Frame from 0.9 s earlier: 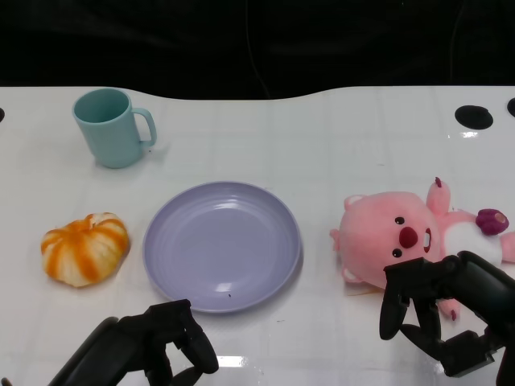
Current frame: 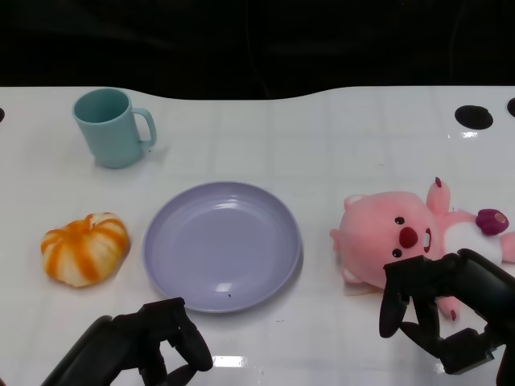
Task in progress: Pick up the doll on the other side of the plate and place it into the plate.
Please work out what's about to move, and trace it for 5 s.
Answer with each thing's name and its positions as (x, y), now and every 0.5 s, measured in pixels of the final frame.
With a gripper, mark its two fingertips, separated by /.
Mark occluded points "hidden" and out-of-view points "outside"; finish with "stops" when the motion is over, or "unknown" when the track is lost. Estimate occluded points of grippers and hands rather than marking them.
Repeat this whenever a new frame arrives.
pink plush doll: (422, 243) (422, 243) (422, 243) (422, 243) (420, 239) (415, 231) (408, 228) (401, 229) (394, 230) (360, 206) (272, 194)
left gripper: (194, 368)/(207, 368) (193, 368)/(206, 368) (197, 369)/(210, 370) (202, 370)/(215, 370) (205, 372)/(218, 372) (209, 374)/(222, 375) (215, 376)/(228, 376) (215, 376)/(228, 376) (215, 376)/(229, 376) (216, 380)/(230, 382) (226, 384)/(241, 384)
right gripper: (401, 326)/(385, 335) (391, 308)/(357, 283) (404, 295)/(377, 198) (414, 287)/(385, 187) (418, 274)/(390, 182) (409, 256)/(387, 181) (398, 249)/(380, 180) (392, 251)/(373, 185) (387, 254)/(365, 191) (351, 233)/(335, 162) (269, 220)/(244, 146)

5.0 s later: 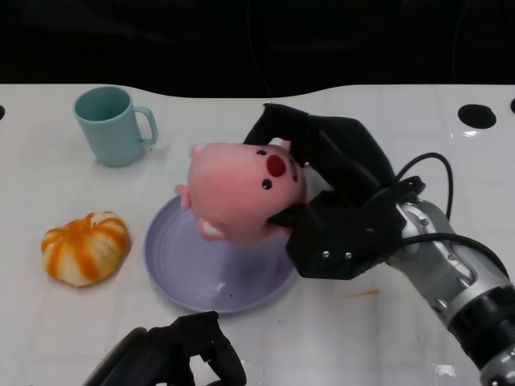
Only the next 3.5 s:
pink plush doll: (272, 194) (223, 214) (228, 217) stops
left gripper: (226, 384)/(241, 384) (235, 384)/(249, 384) (232, 384)/(247, 384) (230, 384)/(245, 384) (226, 380)/(240, 381) (222, 377)/(236, 378) (220, 376)/(233, 376) (212, 371)/(225, 372)
right gripper: (269, 220)/(244, 146) (221, 239)/(187, 172) (209, 238)/(175, 165) (220, 235)/(178, 150) (276, 261)/(231, 165) (340, 288)/(302, 214) (392, 294)/(368, 298) (418, 322)/(406, 335)

